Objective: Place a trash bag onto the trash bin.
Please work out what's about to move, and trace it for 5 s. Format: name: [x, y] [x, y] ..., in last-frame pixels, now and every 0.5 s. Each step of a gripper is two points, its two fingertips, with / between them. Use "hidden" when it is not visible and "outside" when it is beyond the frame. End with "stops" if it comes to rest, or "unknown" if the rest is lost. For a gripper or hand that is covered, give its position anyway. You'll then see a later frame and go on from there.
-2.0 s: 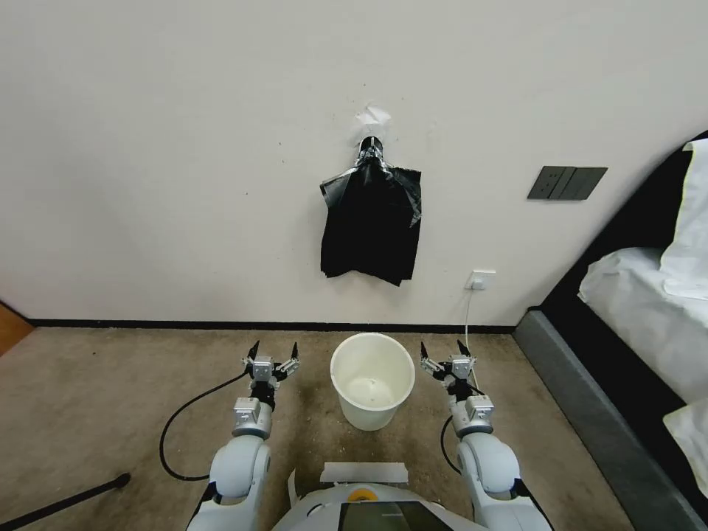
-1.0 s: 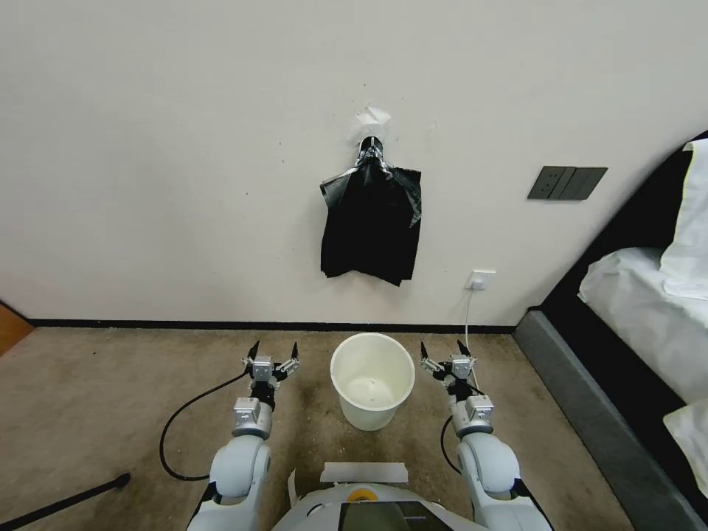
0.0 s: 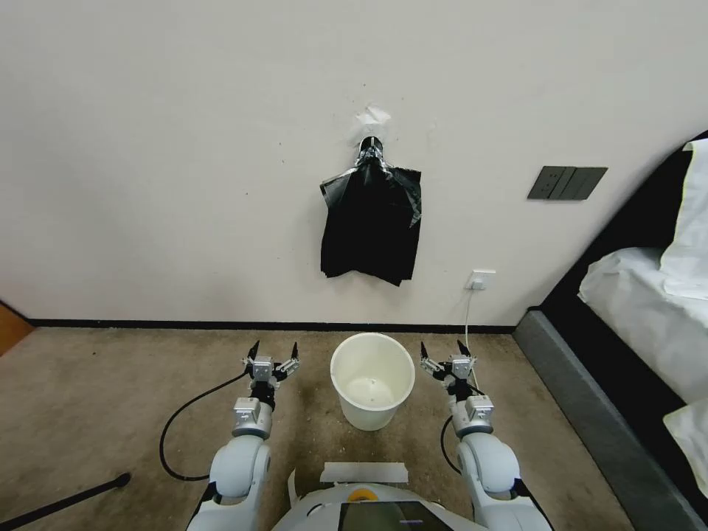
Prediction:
robot's left gripper: [260, 343]/[296, 344] [228, 326]/[271, 323] [235, 344]/[277, 343] [253, 349]/[293, 353] [257, 353]/[297, 357] [251, 352]/[291, 356] [245, 349]/[287, 352] stops
robot's right gripper: [457, 341]/[421, 342] [488, 352]/[444, 351] [483, 346]/[440, 345] [454, 318]/[419, 320] [412, 263]/[388, 254] [388, 208]/[373, 186] [379, 196]/[371, 169] [376, 182]/[365, 155] [375, 183]/[362, 157] [373, 173]/[360, 146] [371, 167]/[364, 153]

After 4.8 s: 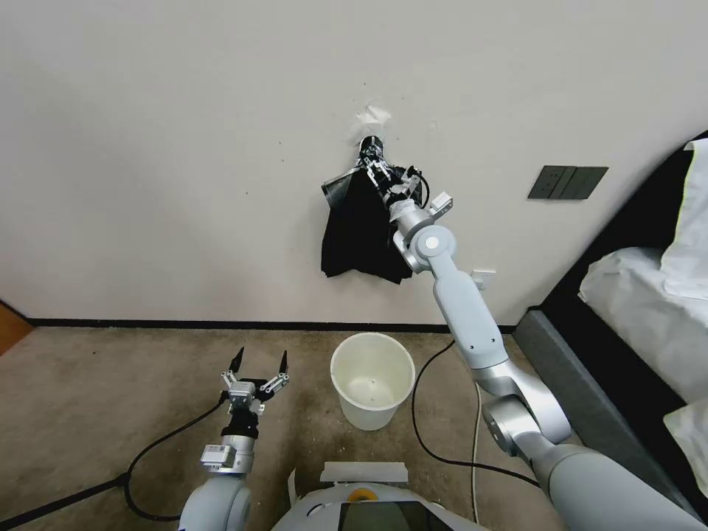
black trash bag: [371, 219] [371, 219] [371, 220] [371, 221] [371, 223] [369, 227] [366, 233] [368, 231] stops
robot's left gripper: [245, 350]/[286, 352] [245, 350]/[286, 352] [245, 350]/[286, 352] [247, 350]/[288, 352] [252, 347]/[293, 350] [255, 346]/[295, 350] [262, 330]/[304, 337] [289, 277]/[328, 287] [318, 253]/[353, 259] [340, 249]/[367, 251] [354, 245]/[364, 245]
robot's right gripper: [371, 169]/[362, 151] [369, 164]/[367, 160] [369, 168]/[369, 168] [359, 197]/[359, 197] [361, 235]/[361, 235] [361, 270]/[361, 270] [362, 303]/[362, 303] [367, 315]/[367, 315] [377, 311]/[376, 311] [395, 305]/[379, 307] [410, 301]/[383, 304]

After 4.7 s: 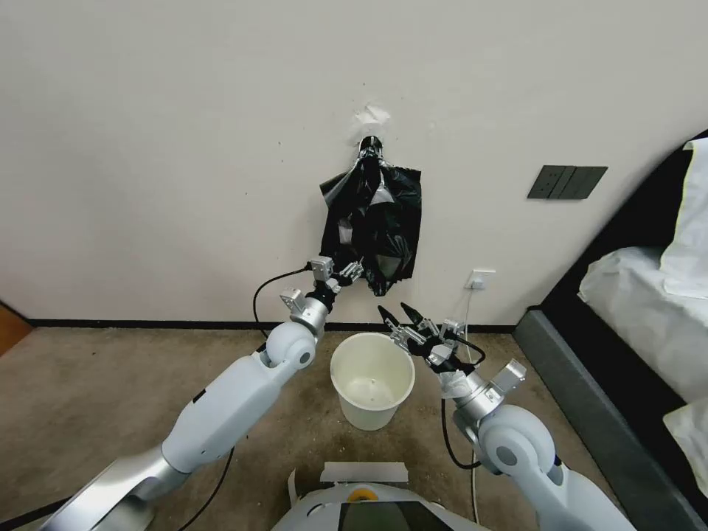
black trash bag: [372, 228] [372, 228] [373, 228] [373, 228] [373, 230] [374, 232] [372, 250] [368, 280] [369, 305] [376, 326] [375, 348]
robot's left gripper: [347, 248]/[366, 249] [355, 243]/[358, 243] [354, 237]/[354, 237] [357, 239]/[357, 239] [357, 243]/[357, 243] [351, 249]/[351, 249] [341, 254]/[341, 254] [335, 265]/[336, 265] [339, 268]/[339, 268] [357, 297]/[357, 297] [343, 331]/[343, 331]
robot's right gripper: [402, 305]/[379, 308] [416, 291]/[386, 297] [430, 249]/[392, 271] [412, 239]/[383, 261] [405, 243]/[395, 251] [406, 254]/[406, 255] [401, 278]/[401, 278] [406, 283]/[406, 283] [418, 289]/[417, 289] [422, 314]/[422, 314] [414, 348]/[414, 348]

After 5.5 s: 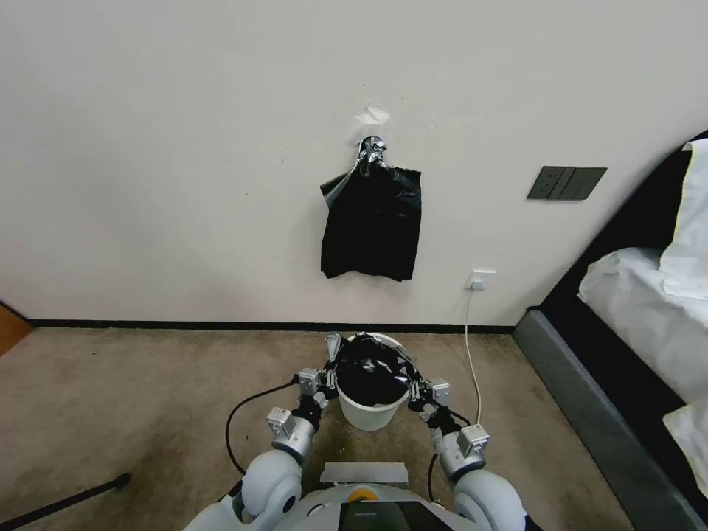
black trash bag: [372, 368] [373, 374] [372, 379] [371, 384] stops
robot's left gripper: [339, 357]/[339, 357] [334, 381]/[334, 381] [331, 404]/[332, 404] [327, 405]/[328, 405] [318, 395]/[319, 395] [305, 396]/[321, 398] [289, 388]/[323, 394] [273, 363]/[311, 369] [262, 362]/[304, 370] [251, 368]/[295, 375] [251, 370]/[296, 375]
robot's right gripper: [405, 364]/[405, 364] [419, 385]/[419, 385] [414, 403]/[414, 403] [412, 406]/[412, 405] [416, 404]/[415, 403] [430, 412]/[410, 407] [450, 406]/[414, 398] [430, 350]/[397, 358] [405, 326]/[384, 344] [388, 327]/[373, 346] [380, 337]/[374, 346]

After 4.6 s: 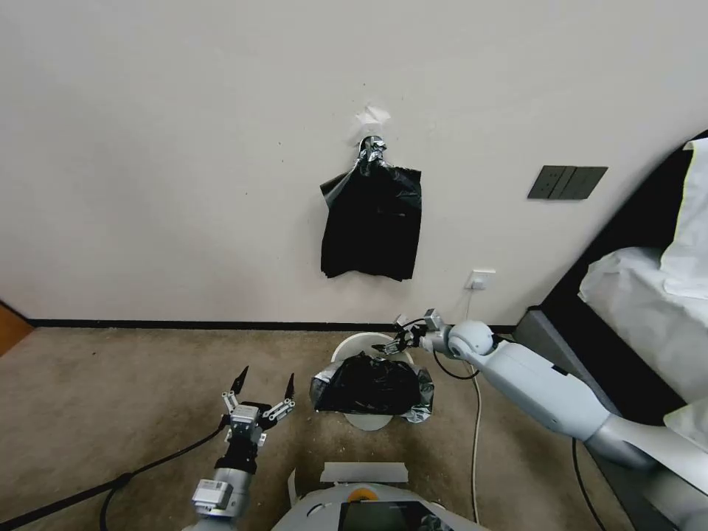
black trash bag: [371, 387] [369, 390] [368, 393] [366, 383] [357, 373] [358, 378] [352, 390] stops
white trash bin: [372, 381] [371, 380] [371, 379] [374, 370] [373, 364] [376, 373] [369, 383] stops
robot's left gripper: [249, 369]/[293, 375] [250, 371]/[294, 375] [252, 369]/[296, 373] [261, 367]/[304, 371] [261, 360]/[303, 364] [264, 361]/[306, 365] [266, 363]/[307, 368] [268, 364]/[309, 368] [266, 365]/[308, 369] [269, 366]/[310, 370] [275, 366]/[315, 371]
robot's right gripper: [384, 329]/[371, 347] [378, 342]/[374, 347] [381, 342]/[381, 343] [397, 343]/[396, 343] [410, 351]/[409, 351] [412, 365]/[411, 365] [403, 376]/[401, 376] [415, 356]/[395, 352] [385, 355]/[355, 357] [375, 362]/[350, 362] [365, 362]/[358, 362]

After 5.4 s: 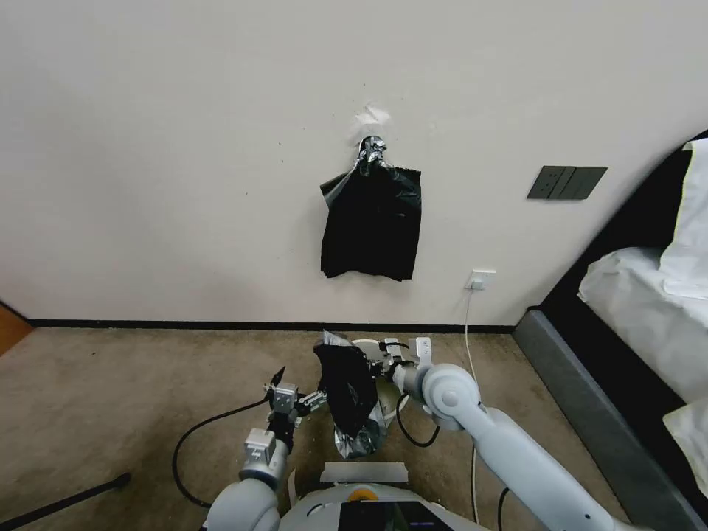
black trash bag: [351, 393] [351, 393] [351, 393] [351, 394] [354, 390] [362, 364] [358, 356] [350, 353] [346, 352] stops
white trash bin: [367, 386] [367, 386] [367, 386] [368, 387] [371, 387] [373, 382] [364, 373] [351, 362] [345, 359] stops
robot's left gripper: [287, 370]/[325, 375] [312, 371]/[346, 373] [319, 376]/[347, 374] [330, 381]/[340, 380] [329, 379]/[330, 379] [336, 360]/[337, 360] [327, 331]/[328, 331] [308, 336]/[308, 335] [295, 346]/[295, 346] [292, 349]/[292, 348] [297, 351]/[298, 351]
robot's right gripper: [364, 361]/[363, 361] [364, 356]/[364, 356] [365, 356]/[365, 356] [365, 356]/[365, 356] [368, 356]/[368, 356] [388, 324]/[388, 324] [414, 323]/[414, 323] [389, 346]/[389, 346] [409, 334]/[395, 340] [403, 355]/[374, 389] [392, 353]/[365, 387]

